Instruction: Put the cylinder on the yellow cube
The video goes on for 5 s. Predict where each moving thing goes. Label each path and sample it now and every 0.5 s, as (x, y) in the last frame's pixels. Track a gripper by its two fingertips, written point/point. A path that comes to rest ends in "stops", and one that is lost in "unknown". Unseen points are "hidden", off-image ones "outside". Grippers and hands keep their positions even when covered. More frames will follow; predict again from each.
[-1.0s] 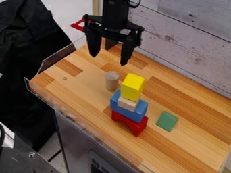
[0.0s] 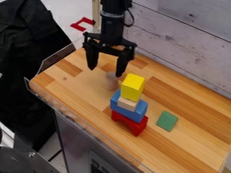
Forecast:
wooden cylinder: (112, 81) (112, 81) (112, 81) (111, 81) (111, 58) (110, 30) (118, 14) (128, 36) (129, 53) (131, 61) (134, 70)
black robot gripper: (91, 70)/(118, 77) (93, 73)/(118, 80) (94, 77)/(117, 83) (95, 81)/(117, 86) (95, 60)/(116, 64) (94, 33)/(116, 36) (101, 16)/(123, 20) (112, 38)/(133, 43) (113, 54)/(134, 60) (115, 63)/(137, 69) (118, 72)/(139, 78)

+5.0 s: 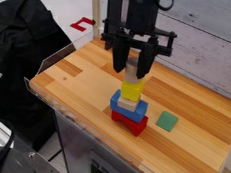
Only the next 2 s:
black robot gripper: (118, 72)/(139, 78) (114, 64)/(141, 71) (109, 55)/(143, 63) (100, 44)/(135, 52) (89, 30)/(121, 38)

